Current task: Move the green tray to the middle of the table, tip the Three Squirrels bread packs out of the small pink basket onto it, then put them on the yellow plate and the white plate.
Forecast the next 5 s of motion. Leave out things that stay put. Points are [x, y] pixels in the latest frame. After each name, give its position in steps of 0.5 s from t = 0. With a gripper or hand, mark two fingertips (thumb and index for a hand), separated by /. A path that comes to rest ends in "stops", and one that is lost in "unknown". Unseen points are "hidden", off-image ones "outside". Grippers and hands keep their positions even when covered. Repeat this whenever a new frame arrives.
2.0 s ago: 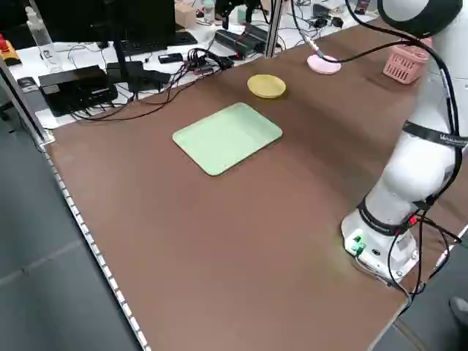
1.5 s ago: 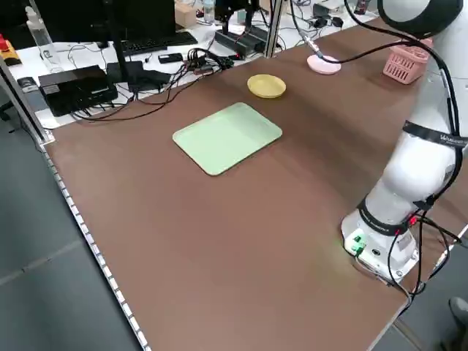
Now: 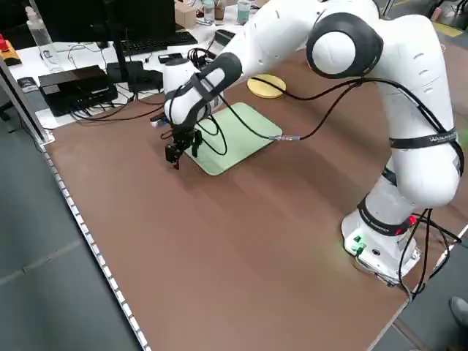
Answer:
green tray: [227, 138] [229, 136] [231, 134] [252, 127] [300, 113] [349, 99] [349, 101] stops
left gripper: [177, 168]/[196, 156] [187, 165]/[200, 155] [198, 161]/[205, 155] [225, 150]/[228, 146] [277, 128]/[280, 124] [328, 107]/[331, 103] [294, 90]/[303, 83] [260, 74]/[274, 62] [243, 53]/[260, 45] [228, 35]/[249, 30] [226, 33]/[247, 28]

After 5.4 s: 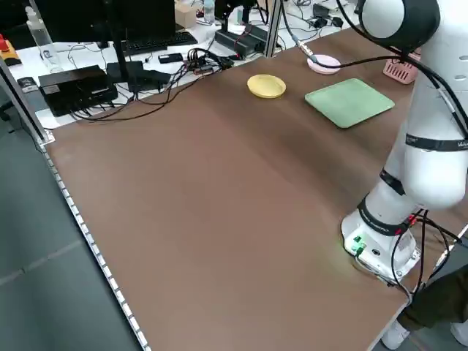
small pink basket: [409, 60] [405, 54] [401, 49] [397, 43] [393, 38] [382, 45] [370, 55] [358, 66] [358, 68] [357, 71] [355, 75]
left gripper: [224, 31]/[246, 26] [225, 30]/[246, 25] [225, 30]/[246, 25] [225, 30]/[246, 25] [225, 29]/[246, 24] [228, 30]/[248, 25] [231, 31]/[251, 25] [234, 31]/[254, 26] stops
right gripper: [423, 50]/[427, 53] [418, 43]/[423, 46] [414, 37]/[418, 39] [410, 30]/[413, 32] [405, 23]/[409, 26] [393, 30]/[396, 31] [378, 40]/[382, 40] [363, 50]/[367, 49] stops

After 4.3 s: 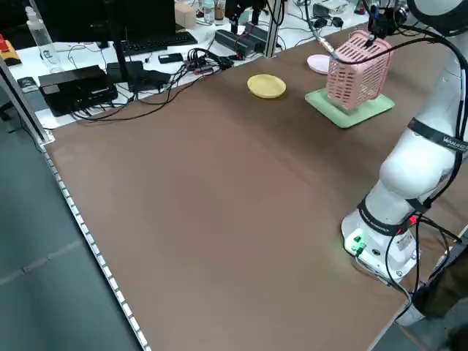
small pink basket: [358, 69] [356, 73] [354, 77] [352, 78] [351, 79] [350, 79] [349, 79] [349, 77] [351, 76] [352, 75] [358, 71]
right gripper: [365, 48]/[369, 47] [364, 49]/[368, 49] [363, 51]/[367, 51] [363, 53]/[366, 53] [363, 52]/[367, 53] [363, 52]/[367, 53] [363, 51]/[367, 53] [363, 49]/[366, 50] [365, 47]/[369, 48] [367, 45]/[371, 46] [374, 41]/[378, 42]

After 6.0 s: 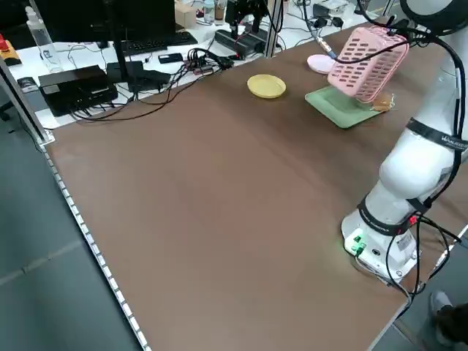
small pink basket: [368, 64] [361, 63] [357, 55] [353, 46] [354, 38] [369, 37] [389, 38] [409, 40] hidden hidden hidden
left gripper: [234, 38]/[255, 32] [235, 38]/[256, 32] [237, 44]/[258, 38] [239, 52]/[260, 46] [246, 61]/[267, 55] [276, 72]/[295, 66] [296, 77]/[319, 73] [314, 80]/[343, 79] [318, 86]/[343, 85] [321, 93]/[343, 91] [322, 99]/[341, 95]
right gripper: [388, 33]/[391, 34] [382, 33]/[386, 34] [377, 25]/[381, 26] [373, 15]/[377, 16] [372, 8]/[376, 9] [386, 12]/[390, 14] [405, 20]/[408, 21] [424, 28]/[428, 29] outside outside outside
human hand: outside [442, 306]/[436, 309] [441, 300]/[434, 304] [438, 294]/[432, 298] [436, 288]/[430, 292] [433, 282]/[425, 286] [431, 283]/[424, 288] [429, 285]/[424, 292] [427, 292]/[421, 299] [424, 300]/[418, 306] [420, 306]/[414, 312]

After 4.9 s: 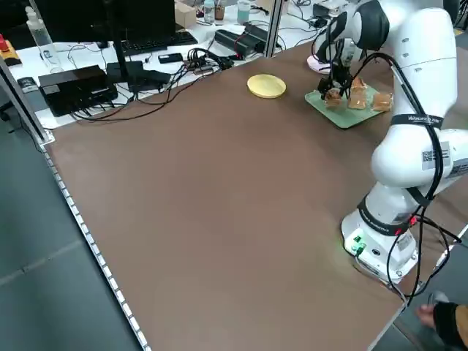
wrapped bread pack: [333, 98] [325, 96] [317, 95] stops
left gripper: [323, 99]/[343, 96] [316, 98]/[334, 94] [309, 98]/[324, 92] [309, 94]/[324, 88] [314, 89]/[328, 85] [329, 90]/[343, 85] [343, 90]/[358, 86] [355, 91]/[369, 87] [356, 95]/[366, 89] [357, 99]/[363, 92] [353, 102]/[358, 94]
human hand: [422, 306]/[415, 312] [415, 308]/[406, 314] [407, 311]/[397, 317] [411, 316]/[402, 320] [417, 320]/[408, 322] outside outside outside outside outside outside

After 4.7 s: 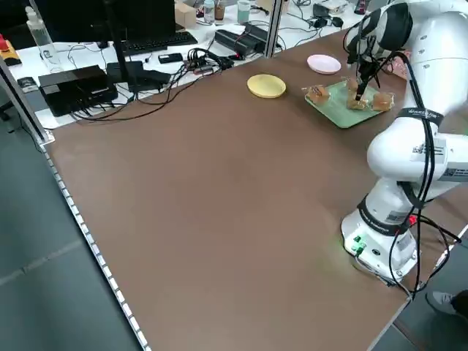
wrapped bread pack: [356, 101] [353, 101] [350, 100] [347, 100] [355, 101] [354, 105] [351, 109] [348, 113] stops
left gripper: [357, 101]/[361, 93] [351, 102]/[356, 95] [346, 104]/[351, 96] [340, 105]/[347, 98] [349, 107]/[356, 99] [348, 110]/[356, 102] [345, 114]/[353, 106] [342, 117]/[351, 109] [336, 94]/[346, 88] [345, 87]/[356, 83] [355, 87]/[367, 83]

